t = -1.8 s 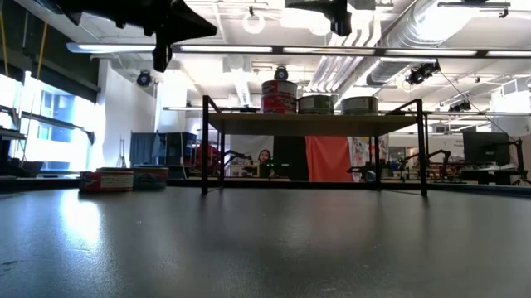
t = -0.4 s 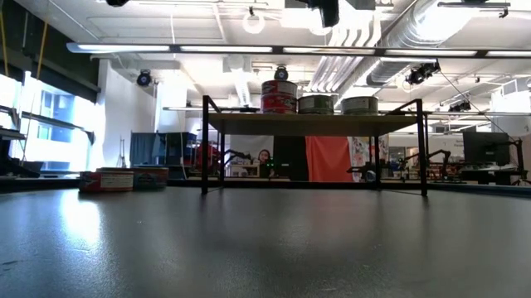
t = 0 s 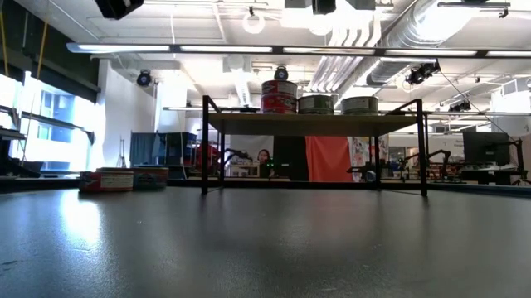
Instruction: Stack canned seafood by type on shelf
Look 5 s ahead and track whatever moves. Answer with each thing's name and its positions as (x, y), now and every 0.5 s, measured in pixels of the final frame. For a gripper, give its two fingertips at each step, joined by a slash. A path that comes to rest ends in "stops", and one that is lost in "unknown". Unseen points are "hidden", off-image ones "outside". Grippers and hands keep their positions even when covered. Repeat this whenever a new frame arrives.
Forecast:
blue seafood can: hidden hidden hidden hidden hidden (71, 182) (188, 185) (217, 185) (217, 185) (232, 183) (234, 171)
left gripper: outside outside outside outside outside (129, 151)/(123, 152) (191, 61)/(184, 70) (148, 132)/(136, 141) (154, 208)/(144, 218) (190, 196)/(181, 205) (193, 199)/(184, 207)
right gripper: outside outside outside outside (238, 0)/(241, 2) outside outside (303, 147)/(308, 150) (288, 178)/(295, 182) (275, 172)/(280, 177) (257, 137)/(263, 143)

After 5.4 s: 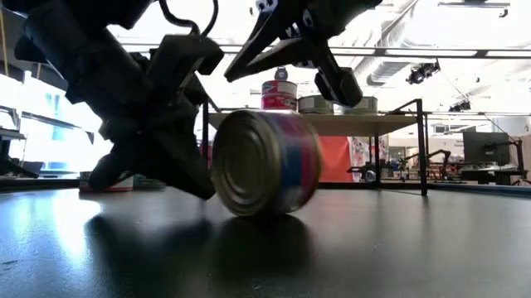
blue seafood can: (265, 163) (331, 160) (368, 158) (387, 156) (359, 158) (328, 161) (328, 88) (242, 46) (235, 62) (248, 91) (247, 99)
left gripper: (215, 192)/(206, 199) (156, 169)/(147, 177) (154, 157)/(145, 166) (164, 151)/(155, 159) (166, 157)/(157, 164) (161, 135)/(154, 143) (170, 59)/(165, 66) outside outside outside outside
right gripper: (225, 74)/(229, 81) outside outside outside (317, 30)/(382, 66) (279, 116)/(357, 116) (311, 63)/(353, 55) (240, 31)/(263, 31) (242, 60)/(250, 52) (255, 96)/(260, 80) (259, 96)/(259, 81)

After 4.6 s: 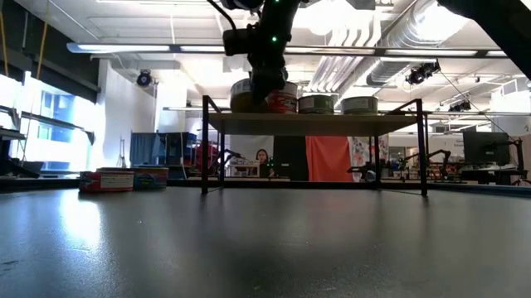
blue seafood can: (251, 97) (246, 99) (242, 102) (241, 103) (240, 103) (238, 104) stops
left gripper: outside outside outside outside outside (160, 13)/(157, 19) (164, 26)/(160, 31) (169, 81)/(165, 84) (163, 158)/(159, 159) (164, 168)/(160, 168) (167, 167)/(161, 167)
right gripper: (257, 103)/(261, 86) (260, 95)/(259, 80) (262, 86)/(256, 74) (260, 83)/(255, 75) (259, 91)/(256, 90) (252, 100)/(249, 99) (257, 88)/(254, 86) (272, 60)/(269, 58) (287, 46)/(283, 44) (296, 31)/(293, 29) (300, 26)/(297, 23)

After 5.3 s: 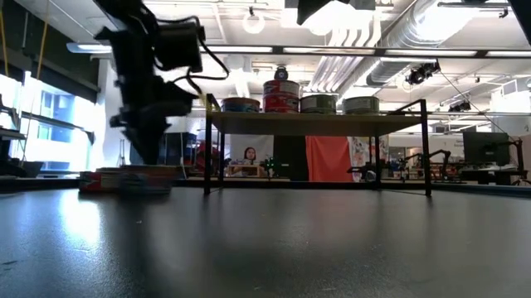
blue seafood can: (147, 180) (143, 181) (184, 184) stops
left gripper: (154, 166)/(149, 166) (155, 164)/(147, 164) (198, 160)/(190, 161) (219, 131)/(212, 136) (195, 101)/(189, 107) (210, 93)/(206, 98) (220, 67)/(217, 72) (229, 40)/(226, 46) (212, 39)/(207, 45) (104, 81)/(96, 87) (87, 125)/(79, 133)
right gripper: (301, 26)/(298, 23) (309, 26)/(305, 24) (329, 26)/(325, 23) (383, 23)/(377, 20) (381, 31)/(376, 29) (328, 49)/(341, 59) (320, 50)/(336, 63) (331, 50)/(345, 62) (356, 50)/(359, 57) (303, 31)/(313, 45) (272, 114)/(300, 129)

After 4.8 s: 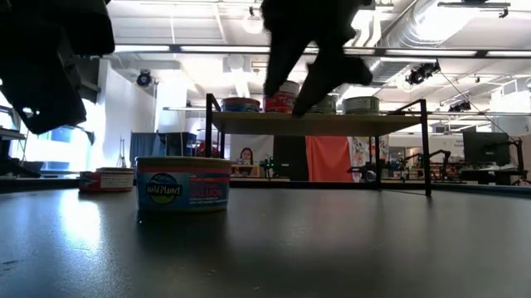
blue seafood can: (183, 184) (183, 184) (183, 184) (185, 182) (189, 174) (200, 151) (207, 165) (216, 165) stops
left gripper: (86, 116)/(80, 123) (91, 140)/(81, 147) (138, 168)/(129, 177) (142, 183)/(132, 191) (150, 196)/(140, 203) (170, 196)/(162, 203) (190, 185)/(182, 190) (155, 168)/(146, 174) (87, 137)/(79, 145) (110, 118)/(105, 125) (120, 119)/(113, 127)
right gripper: (268, 97)/(296, 117) (278, 140)/(303, 148) (273, 185)/(280, 190) (249, 178)/(255, 182) (228, 160)/(233, 164) (218, 113)/(224, 118) (217, 114)/(224, 119) (223, 91)/(229, 95) (225, 51)/(230, 55) (213, 104)/(255, 99) (212, 124)/(261, 124)

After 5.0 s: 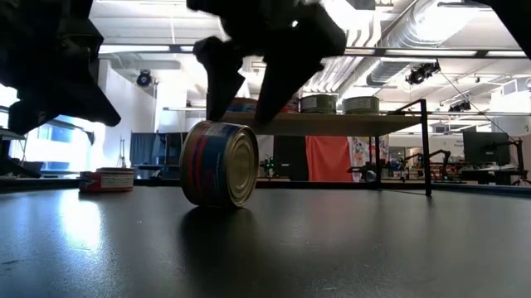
blue seafood can: (219, 165) (214, 132) (209, 99) (240, 46) (240, 63) (241, 83) (241, 84) stops
left gripper: (120, 119)/(113, 127) (121, 92)/(114, 99) (122, 65)/(116, 72) outside (142, 10)/(139, 18) (142, 13)/(139, 21) (143, 17)/(139, 26) (142, 20)/(138, 28) (142, 24)/(138, 32) (142, 25)/(137, 33) (140, 28)/(136, 36)
right gripper: (212, 124)/(261, 124) (212, 96)/(242, 101) (212, 68)/(223, 78) (245, 29)/(247, 38) (243, 50)/(243, 61) (244, 70)/(242, 83) (244, 70)/(241, 84) (242, 70)/(240, 84) (243, 71)/(241, 86) (245, 76)/(242, 94) (247, 78)/(244, 97)

